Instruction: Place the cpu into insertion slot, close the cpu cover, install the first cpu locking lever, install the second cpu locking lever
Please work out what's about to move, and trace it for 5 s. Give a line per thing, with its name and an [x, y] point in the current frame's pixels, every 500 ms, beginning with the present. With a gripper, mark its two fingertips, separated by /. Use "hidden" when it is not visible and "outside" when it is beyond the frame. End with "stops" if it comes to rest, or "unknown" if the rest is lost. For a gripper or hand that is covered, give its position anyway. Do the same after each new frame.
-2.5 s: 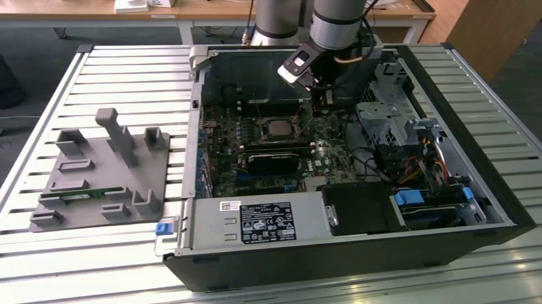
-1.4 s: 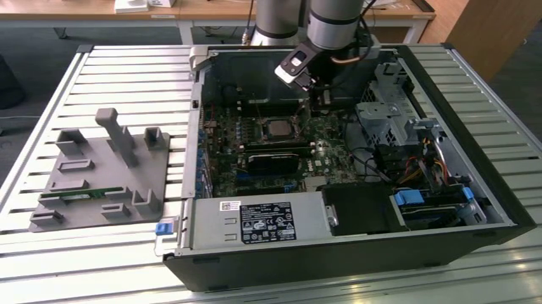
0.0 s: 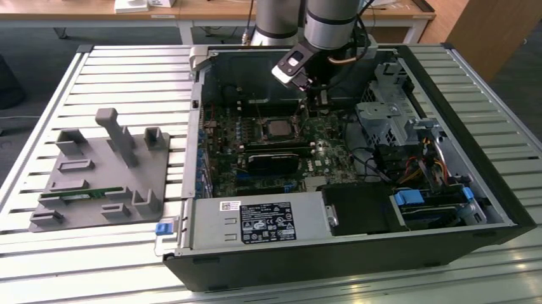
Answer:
metal CPU socket cover: [301, 117] [300, 117] [300, 117] [300, 117] [299, 116] [299, 116] [299, 116] [298, 116] [297, 116] [293, 118] [289, 120]
gripper: [310, 122]/[310, 121] [310, 122]/[310, 121] [309, 122]/[309, 121] [309, 122]/[309, 121] [308, 122]/[308, 122] [308, 122]/[308, 122] [307, 122]/[307, 122] [307, 122]/[307, 122] [305, 122]/[305, 122] [301, 122]/[301, 122] [298, 123]/[298, 123]

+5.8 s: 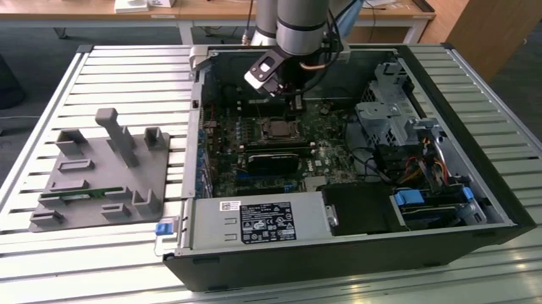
gripper: [288, 126]/[288, 126] [284, 128]/[284, 127] [280, 129]/[280, 129] [276, 130]/[276, 130] [273, 131]/[273, 131] [272, 132]/[272, 132] [272, 134]/[272, 133] [272, 135]/[272, 135] [272, 133]/[272, 133] stops

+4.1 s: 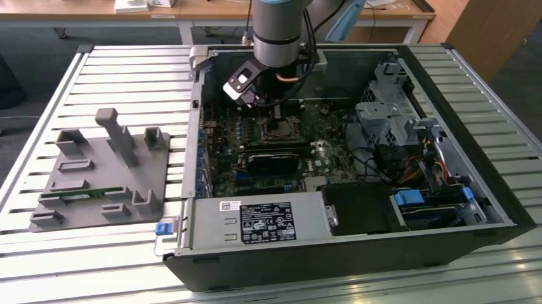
gripper: [272, 133]/[272, 133] [272, 131]/[272, 131] [272, 130]/[272, 130] [274, 130]/[274, 130] [277, 130]/[277, 129] [280, 129]/[280, 129] [281, 129]/[281, 129] [281, 129]/[281, 128] [281, 126]/[281, 126] [282, 122]/[282, 122] [282, 118]/[282, 117]

